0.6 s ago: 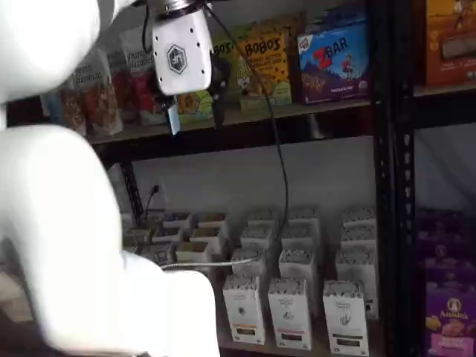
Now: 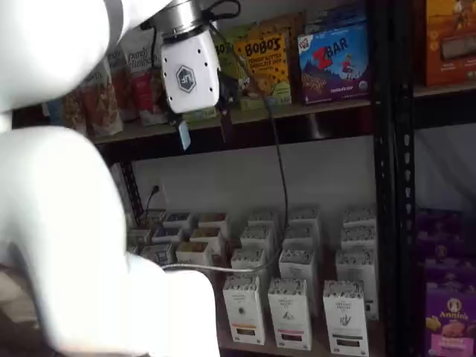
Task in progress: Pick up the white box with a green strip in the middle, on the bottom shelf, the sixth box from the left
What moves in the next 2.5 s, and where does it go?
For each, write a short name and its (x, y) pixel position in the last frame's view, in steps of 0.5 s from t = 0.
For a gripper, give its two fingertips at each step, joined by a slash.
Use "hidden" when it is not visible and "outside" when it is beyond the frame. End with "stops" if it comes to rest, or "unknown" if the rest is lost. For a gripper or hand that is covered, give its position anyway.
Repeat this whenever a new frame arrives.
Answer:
gripper: (187, 144)/(226, 137) (211, 188)/(247, 181) (230, 224)/(264, 220) (251, 260)/(284, 256) (263, 281)/(294, 279) (270, 294)/(300, 293)

